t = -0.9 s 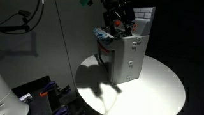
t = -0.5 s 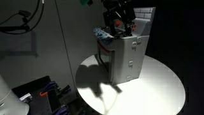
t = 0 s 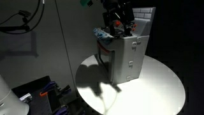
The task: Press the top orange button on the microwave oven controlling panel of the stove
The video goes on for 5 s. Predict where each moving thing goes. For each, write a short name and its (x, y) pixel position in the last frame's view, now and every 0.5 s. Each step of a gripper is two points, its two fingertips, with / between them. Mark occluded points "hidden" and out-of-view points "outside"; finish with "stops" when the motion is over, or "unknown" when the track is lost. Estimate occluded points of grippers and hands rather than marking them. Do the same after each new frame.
black two-finger gripper: (113, 34)/(127, 35) (113, 31)/(125, 32) (112, 28)/(122, 29) (114, 26)/(121, 27) (121, 27)/(127, 29) (127, 27)/(133, 30) (130, 27)/(136, 29) (132, 27)/(137, 29) (132, 27)/(138, 29) (133, 27)/(139, 30) (126, 26)/(133, 27)

